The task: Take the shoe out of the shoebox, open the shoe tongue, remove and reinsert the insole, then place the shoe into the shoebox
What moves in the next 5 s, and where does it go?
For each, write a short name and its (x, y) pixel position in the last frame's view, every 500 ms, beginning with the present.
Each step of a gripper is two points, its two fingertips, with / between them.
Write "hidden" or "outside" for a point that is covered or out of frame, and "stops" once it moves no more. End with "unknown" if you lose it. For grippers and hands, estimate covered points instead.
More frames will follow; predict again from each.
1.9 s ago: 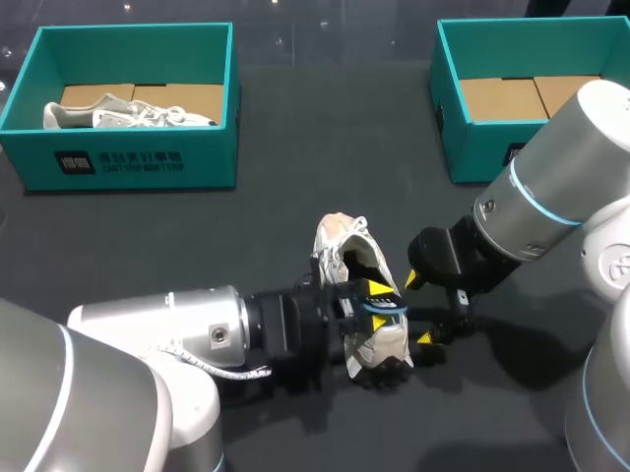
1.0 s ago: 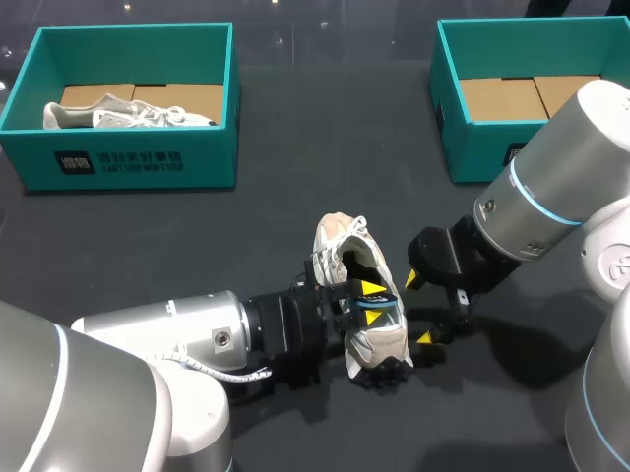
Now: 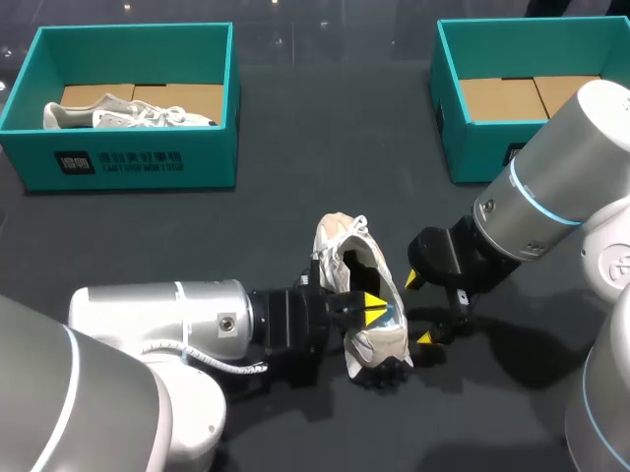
robot's left gripper: (383, 308)/(383, 310) (385, 301)/(385, 312) (378, 303)/(374, 321) (361, 299)/(354, 317) (339, 281)/(328, 296) (306, 272)/(306, 272) (313, 269)/(313, 269) (339, 261)/(339, 261) (353, 295)/(353, 295) (355, 312)/(355, 312) (363, 333)/(363, 333)
robot's right gripper: (422, 344)/(411, 295) (422, 344)/(411, 295) (435, 338)/(425, 290) (481, 323)/(471, 275) (494, 319)/(482, 272) (508, 309)/(500, 262) (528, 308)/(522, 259) stops

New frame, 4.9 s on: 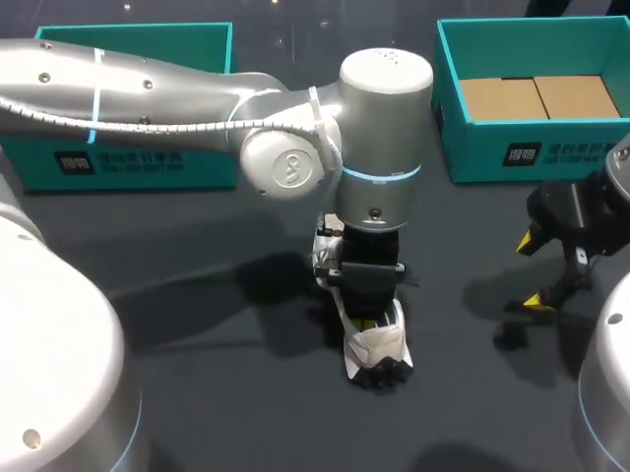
robot's left gripper: (360, 331)/(360, 331) (369, 328)/(369, 328) (366, 337)/(366, 337) (383, 328)/(383, 328) (378, 345)/(378, 345) (375, 327)/(375, 327) (374, 315)/(374, 315) (370, 303)/(369, 303) (374, 298)/(353, 302) (394, 295)/(340, 305) (392, 280)/(337, 290)

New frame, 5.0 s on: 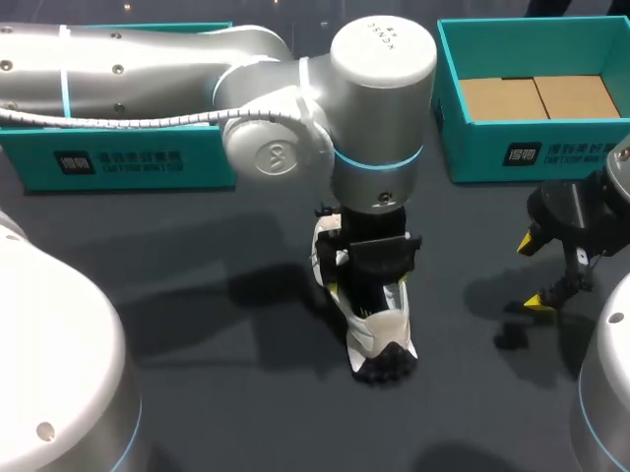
robot's left gripper: (392, 280)/(337, 290) (390, 274)/(335, 282) (389, 269)/(334, 277) (376, 254)/(339, 265) (373, 242)/(351, 249) (372, 272)/(358, 277) (376, 276)/(363, 280) (391, 289)/(374, 295) (400, 274)/(348, 300) (405, 279)/(358, 314) (394, 275)/(372, 328)

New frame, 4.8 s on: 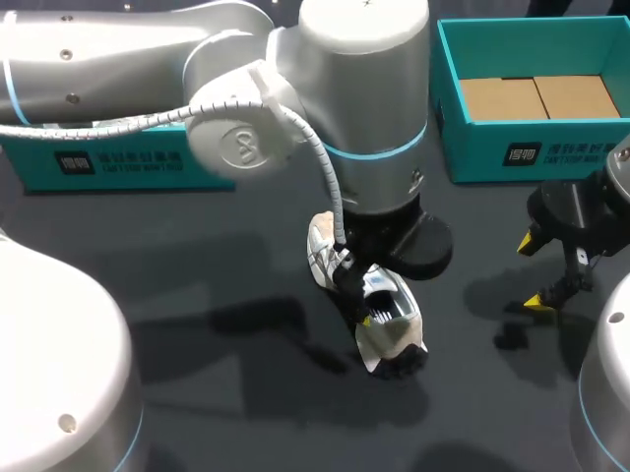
beige and white sneaker: (366, 294) (366, 294) (366, 294) (366, 294) (366, 294) (366, 294) (363, 285) (345, 240) (327, 195) (313, 157) (300, 123)
robot's left gripper: (398, 275)/(365, 322) (390, 278)/(388, 334) (374, 284)/(402, 333) (379, 301)/(414, 345) (389, 320)/(422, 365) (390, 339)/(419, 380) (402, 345)/(416, 365) (398, 334)/(404, 345) (370, 271)/(375, 282) (346, 224)/(350, 236) (319, 181)/(322, 192)

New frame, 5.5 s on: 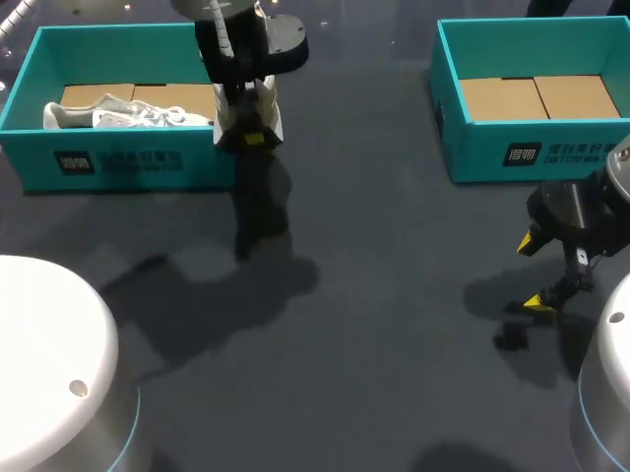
beige and white sneaker: (246, 77) (197, 47) (136, 14) (114, 6) (91, 5) (82, 6) (94, 7) (101, 14) (106, 22) (113, 34) (124, 53)
black and blue insole: hidden hidden hidden hidden hidden hidden hidden hidden (102, 25) (109, 36) (120, 55)
robot's left gripper: (255, 132)/(256, 142) (188, 98)/(188, 107) (124, 57)/(122, 65) (78, 40)/(76, 47) (43, 30)/(39, 36) (38, 29)/(30, 34) (16, 16)/(5, 19) (15, 10)/(3, 10) (23, 22)/(12, 22) (42, 47)/(32, 46) (46, 53)/(36, 51)

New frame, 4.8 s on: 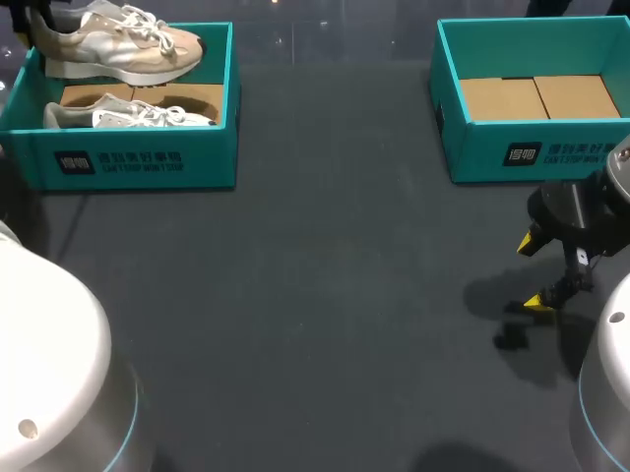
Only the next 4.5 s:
beige and white sneaker: (118, 46) (132, 63) (141, 68) (146, 78) (147, 83) stops
black and blue insole: (114, 48) (128, 65) (137, 70) (142, 79) (143, 85) stops
robot's left gripper: (41, 47)/(31, 46) (60, 69)/(50, 68) (70, 75)/(60, 74) (79, 83)/(69, 82) (82, 94)/(72, 94) (87, 94)/(68, 93) (99, 74)/(57, 74) (89, 54)/(42, 54) (73, 49)/(23, 50) (70, 60)/(19, 62)

